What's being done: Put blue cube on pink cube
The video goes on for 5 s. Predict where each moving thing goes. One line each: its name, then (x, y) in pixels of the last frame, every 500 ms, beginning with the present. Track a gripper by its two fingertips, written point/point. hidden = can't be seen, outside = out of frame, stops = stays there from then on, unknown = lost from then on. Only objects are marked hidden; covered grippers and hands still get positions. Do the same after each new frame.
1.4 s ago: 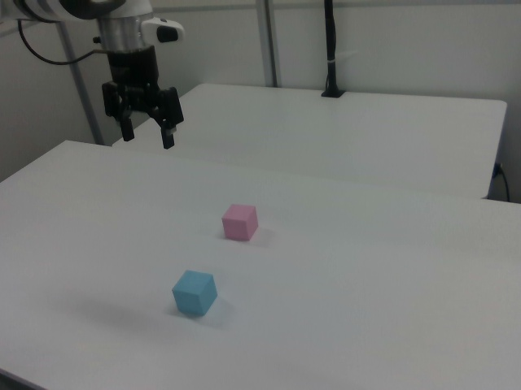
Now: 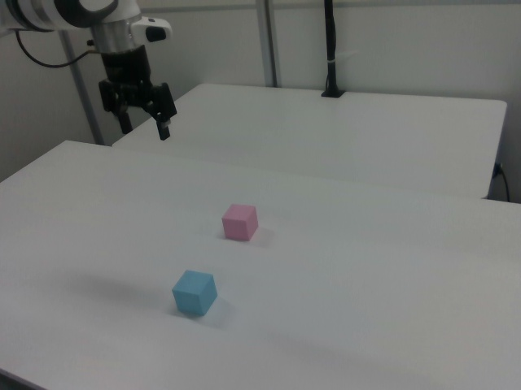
robot gripper: (127, 132)/(165, 138) (131, 140)/(168, 147) (130, 139)/(167, 145) (128, 134)/(166, 141) (130, 131)/(167, 138) (133, 129)/(169, 136) (137, 137)/(173, 144) (143, 154)/(180, 160) (171, 210)/(209, 214) (177, 252)/(216, 255) (171, 283)/(211, 285)

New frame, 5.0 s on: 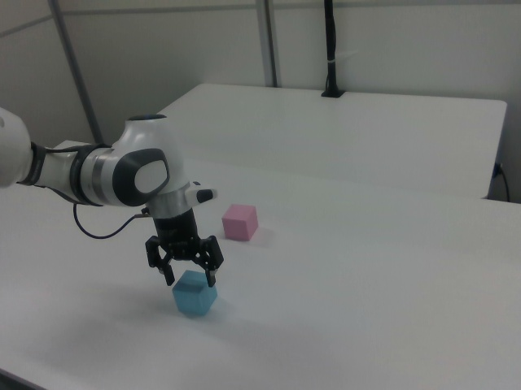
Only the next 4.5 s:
blue cube: (195, 292) (196, 289) (198, 286) (200, 252) (202, 208) (209, 188) (221, 194) (233, 199) stops
robot gripper: (171, 284)/(212, 285) (176, 281)/(209, 285) (180, 279)/(207, 285) (183, 246)/(208, 252) (185, 201)/(209, 208) (192, 181)/(216, 187) (205, 186)/(227, 193) (217, 192)/(239, 198) (216, 186)/(243, 190) (213, 179)/(246, 181)

